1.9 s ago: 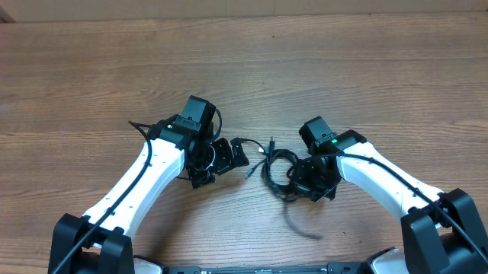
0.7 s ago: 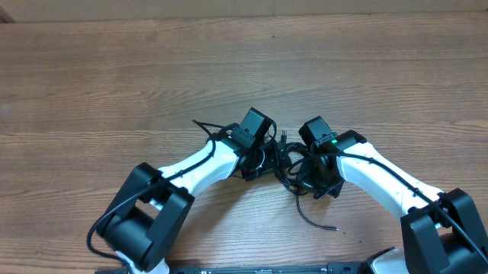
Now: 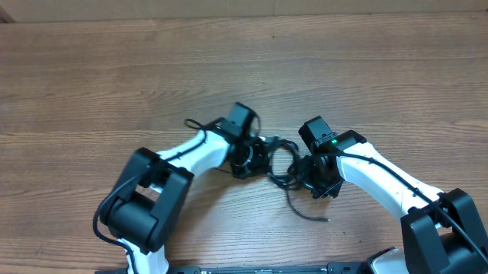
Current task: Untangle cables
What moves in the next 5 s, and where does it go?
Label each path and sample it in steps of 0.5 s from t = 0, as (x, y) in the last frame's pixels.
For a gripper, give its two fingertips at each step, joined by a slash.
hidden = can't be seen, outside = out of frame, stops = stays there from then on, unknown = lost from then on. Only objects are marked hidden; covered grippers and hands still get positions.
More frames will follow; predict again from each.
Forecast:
black cable bundle: (283, 165) (268, 156) (256, 148) (256, 148) (256, 148) (256, 148) (256, 143) (256, 134) (262, 114) (270, 110) (271, 117)
robot's left gripper: (267, 170)/(268, 170) (235, 166)/(247, 148) (220, 120)/(249, 105) (250, 121)/(275, 108) (232, 93)/(250, 120) (239, 109)/(248, 138) (248, 113)/(254, 134) (252, 118)/(252, 119) (243, 94)/(243, 94) (258, 101)/(258, 101) (254, 100)/(254, 100)
robot's right gripper: (306, 187)/(313, 190) (303, 183)/(313, 188) (300, 180)/(310, 185) (298, 179)/(311, 185) (297, 178)/(312, 186) (294, 172)/(309, 181) (293, 171)/(309, 179) (300, 179)/(307, 183) (305, 160)/(311, 162) (300, 158)/(314, 157) (299, 133)/(319, 124)

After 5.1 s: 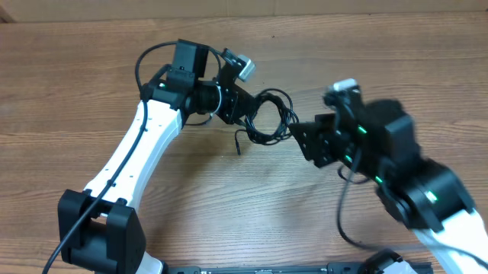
black cable bundle: (271, 119) (276, 120) (281, 121) (287, 122) (278, 117) (264, 120) (259, 124) (262, 120) (260, 114) (257, 107) (258, 107)
robot's left gripper: (258, 104)/(258, 104) (259, 107)/(259, 107) (264, 106)/(264, 106) (273, 111)/(273, 111) (250, 99)/(250, 99) (246, 103)/(246, 103) (241, 105)/(241, 105) (247, 105)/(247, 105) (243, 90)/(243, 90) (238, 87)/(238, 87) (239, 87)/(239, 88)
robot's right gripper: (294, 127)/(315, 120) (294, 127)/(312, 122) (295, 126)/(308, 123) (339, 123)/(342, 124) (405, 119)/(413, 124) (377, 122)/(393, 130) (314, 128)/(341, 129) (295, 139)/(321, 124) (277, 148)/(296, 128) (272, 151)/(291, 129) (274, 135)/(299, 111)

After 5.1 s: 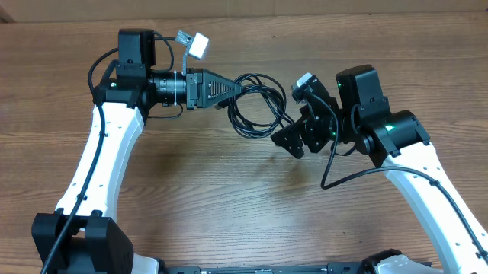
black cable bundle: (258, 107) (260, 105) (255, 110) (262, 114) (273, 120) (275, 123) (271, 126) (260, 126) (215, 125) (207, 128) (207, 128)
robot's left gripper: (240, 88)/(240, 88) (241, 87)/(241, 87) (236, 84)/(236, 84) (247, 88)/(247, 88) (261, 101)/(261, 101) (269, 107)/(269, 107) (263, 112)/(263, 112) (250, 106)/(251, 107) (198, 106)/(222, 103) (200, 113)/(233, 101) (233, 146)/(243, 113)
robot's right gripper: (275, 137)/(300, 112) (285, 132)/(290, 126) (274, 147)/(274, 147) (266, 146)/(266, 146) (273, 128)/(273, 128) (269, 122)/(284, 127) (274, 134)/(304, 146) (295, 127)/(326, 148) (297, 126)/(328, 147) (298, 125)/(329, 146) (301, 127)/(335, 145)

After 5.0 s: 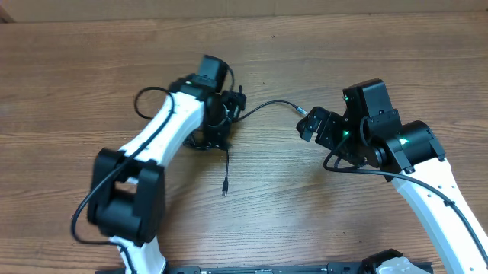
black cable bundle: (207, 128) (207, 128) (207, 128) (207, 128) (210, 134) (213, 141) stops
robot's left gripper: (233, 146)/(243, 113) (227, 144)/(234, 111) (230, 102)/(242, 84) (234, 94)/(234, 94) (237, 113)/(237, 113) (238, 143)/(238, 143) (218, 148)/(218, 148) (210, 132)/(213, 131) (210, 116)/(211, 116) (207, 123)/(210, 120) (206, 124)/(214, 112)
robot's right gripper: (301, 127)/(335, 145) (301, 129)/(337, 143) (304, 128)/(340, 142) (303, 130)/(339, 144) (304, 133)/(340, 148) (304, 134)/(341, 149) (305, 135)/(341, 149) (305, 135)/(341, 149) (307, 134)/(344, 149) stops

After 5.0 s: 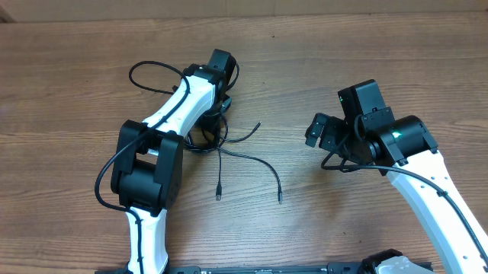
black cable bundle: (211, 139) (211, 139) (211, 139) (211, 139) (211, 139) (211, 135) (211, 130) (228, 100) (252, 95) (263, 108) (265, 111)
robot's left gripper: (206, 124)/(214, 112) (208, 119)/(217, 105) (209, 118)/(216, 108) (207, 123)/(216, 110) (208, 122)/(216, 110) (210, 117)/(215, 109) (213, 112)/(213, 111) (228, 70)/(228, 70) (249, 98)/(249, 98) (257, 110)/(257, 110) (257, 112)/(257, 112)
robot's right gripper: (310, 134)/(347, 148) (310, 133)/(347, 147) (310, 133)/(347, 147) (310, 133)/(347, 147) (310, 133)/(347, 147) (310, 133)/(347, 147) (310, 132)/(346, 146) (307, 131)/(344, 145) (276, 139)/(300, 138) (275, 128)/(295, 128) (272, 118)/(288, 122)

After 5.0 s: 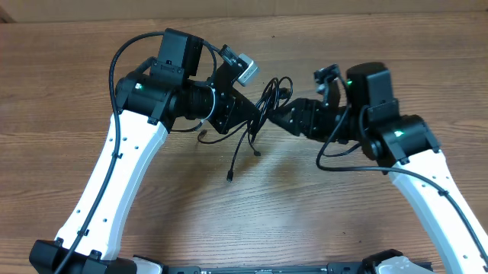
black cable bundle: (265, 111) (275, 123) (282, 114) (323, 153) (304, 152) (290, 162) (290, 162) (290, 162) (290, 162) (284, 151) (259, 128)
robot's left gripper: (257, 112)/(257, 112) (265, 115)/(265, 115) (219, 89)/(219, 89) (197, 81)/(197, 81) (222, 93)/(229, 97) (235, 104)/(244, 109) (248, 128)/(270, 138) (306, 170)/(324, 194) (312, 198)/(317, 204) (293, 133)/(293, 133) (285, 99)/(285, 99)
robot's right gripper: (272, 118)/(288, 122) (293, 123)/(294, 124) (343, 146)/(343, 146) (355, 138)/(355, 138) (293, 108)/(295, 108) (292, 105)/(307, 110) (347, 103)/(376, 125) (386, 110)/(412, 143) (386, 113)/(414, 144) (372, 122)/(397, 152) (307, 114)/(331, 131)

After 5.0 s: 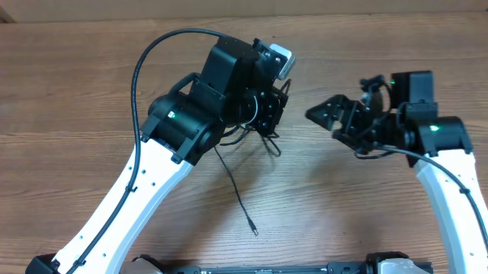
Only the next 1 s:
black cable bundle: (259, 128) (270, 120) (278, 114)
robot's left gripper: (285, 99)/(285, 99) (292, 81)/(292, 82) (176, 43)/(176, 43)
robot's right gripper: (307, 114)/(331, 131) (274, 106)/(298, 128) (295, 110)/(321, 133)

